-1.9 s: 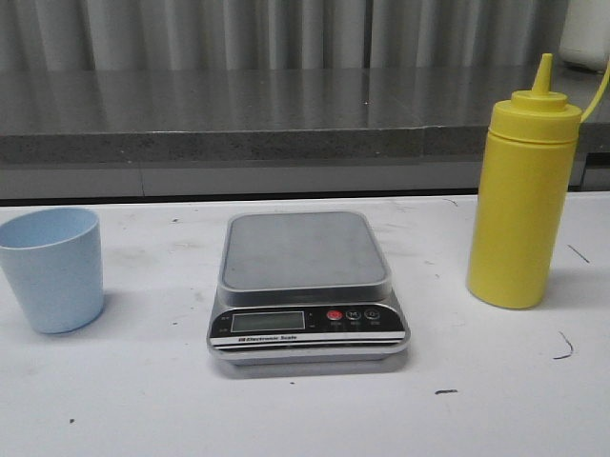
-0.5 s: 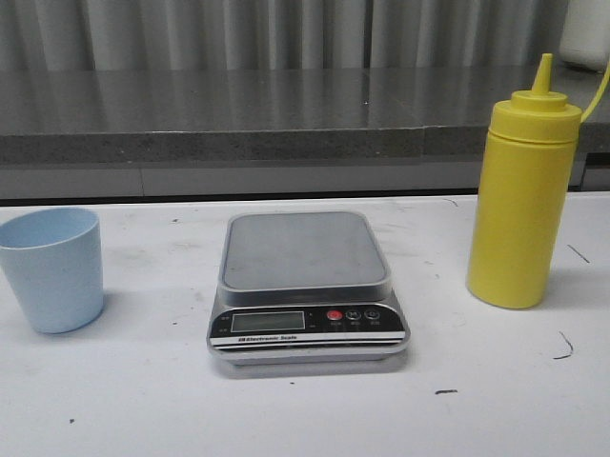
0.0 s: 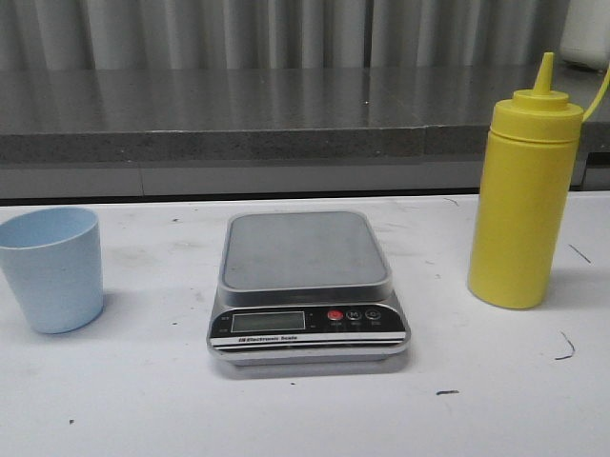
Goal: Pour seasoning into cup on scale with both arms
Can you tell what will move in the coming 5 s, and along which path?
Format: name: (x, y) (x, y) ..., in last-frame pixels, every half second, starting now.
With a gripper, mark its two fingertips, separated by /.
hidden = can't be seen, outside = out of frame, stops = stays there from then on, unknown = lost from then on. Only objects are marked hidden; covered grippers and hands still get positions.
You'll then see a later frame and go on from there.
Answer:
light blue cup: (51, 269) (51, 269) (51, 269) (51, 269) (51, 269) (51, 269) (58, 262) (131, 163) (194, 176) (258, 190) (305, 200)
robot's left gripper: outside outside outside outside (33, 140)/(105, 152) (70, 273)/(133, 293) (97, 268)/(100, 269) (179, 160)/(181, 161) (331, 182)/(333, 182) (333, 195)/(347, 201) (336, 136)/(378, 148)

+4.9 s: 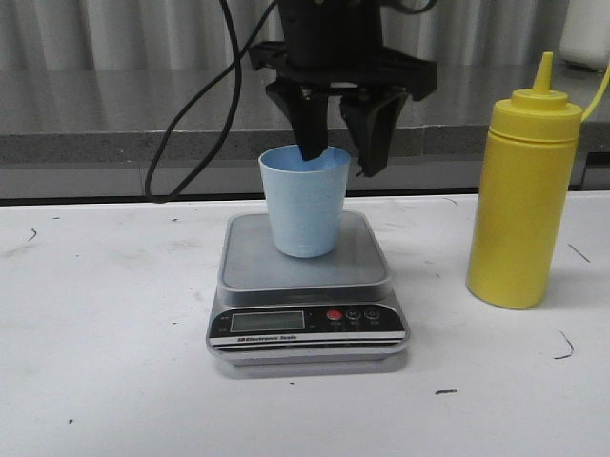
robot's left gripper: (330, 161)/(373, 175) (328, 49)/(333, 49) (64, 36)/(64, 36) outside outside outside outside outside outside outside outside
robot's right gripper: outside outside outside outside outside outside (550, 130)/outside (505, 225)/(581, 222) (477, 218)/(546, 219) (462, 224)/(528, 224) (465, 228)/(524, 228)

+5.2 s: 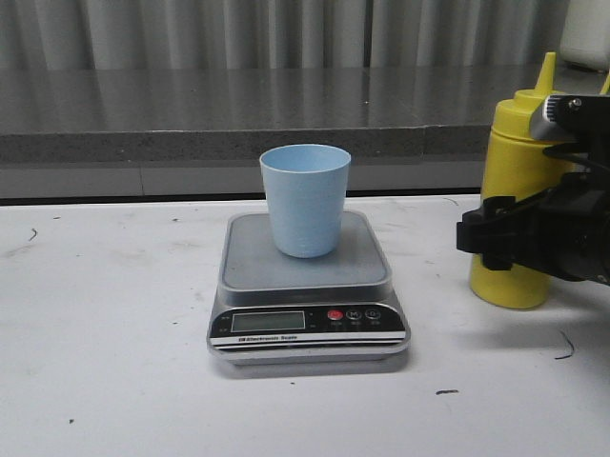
yellow squeeze bottle: (525, 195) (499, 87) (434, 73) (426, 98) (453, 96) (480, 95) (506, 92) (486, 51) (486, 36) (507, 88) (498, 131)
robot's right gripper: (465, 227)/(524, 227) (454, 134)/(510, 106) (421, 123)/(446, 70) (426, 128)/(433, 71) (424, 94)/(418, 37) (438, 88)/(448, 30) (475, 132)/(532, 110) (426, 51)/(487, 54) (415, 59)/(474, 57) (455, 122)/(514, 104) (445, 173)/(504, 165)

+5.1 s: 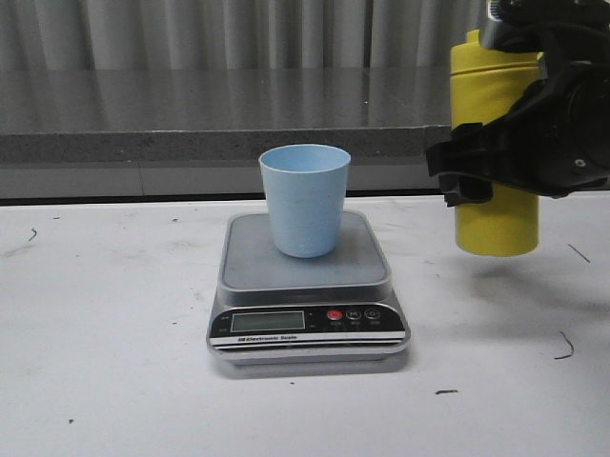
yellow squeeze bottle: (496, 139) (494, 159) (493, 178) (494, 185) (502, 189) (509, 190) stops
robot's right gripper: (442, 176)/(501, 170) (444, 214)/(502, 213) (443, 214)/(501, 213) (438, 223)/(503, 222) (445, 210)/(512, 210) (477, 235)/(551, 233) (544, 122)/(570, 121) outside outside stops

